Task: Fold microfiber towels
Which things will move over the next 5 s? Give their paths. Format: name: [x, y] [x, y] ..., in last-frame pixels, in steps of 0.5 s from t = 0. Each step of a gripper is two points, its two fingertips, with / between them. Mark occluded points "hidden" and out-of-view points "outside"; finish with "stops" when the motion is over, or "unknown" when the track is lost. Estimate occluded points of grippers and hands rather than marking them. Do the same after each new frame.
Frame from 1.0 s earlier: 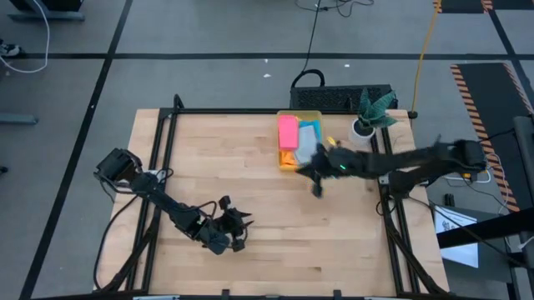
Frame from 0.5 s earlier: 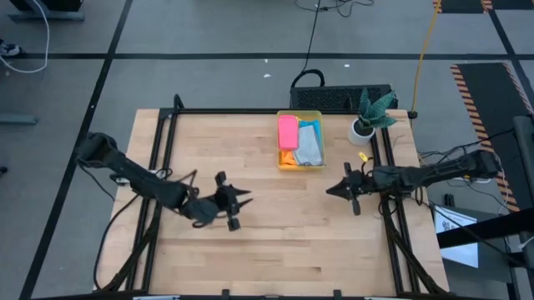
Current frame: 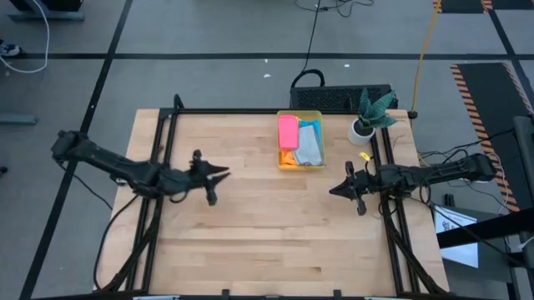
robot's left gripper: [232, 170]/[234, 175] [215, 162]/[216, 162] [208, 169]/[208, 169] [205, 173]/[205, 173] stops
robot's right gripper: [330, 194]/[330, 194] [330, 194]/[330, 194] [330, 195]/[330, 195] [331, 190]/[331, 190] [335, 184]/[335, 184] [335, 181]/[335, 181] [333, 179]/[333, 179] [334, 179]/[334, 179] [335, 184]/[335, 184] [337, 189]/[337, 189] [337, 189]/[337, 189]

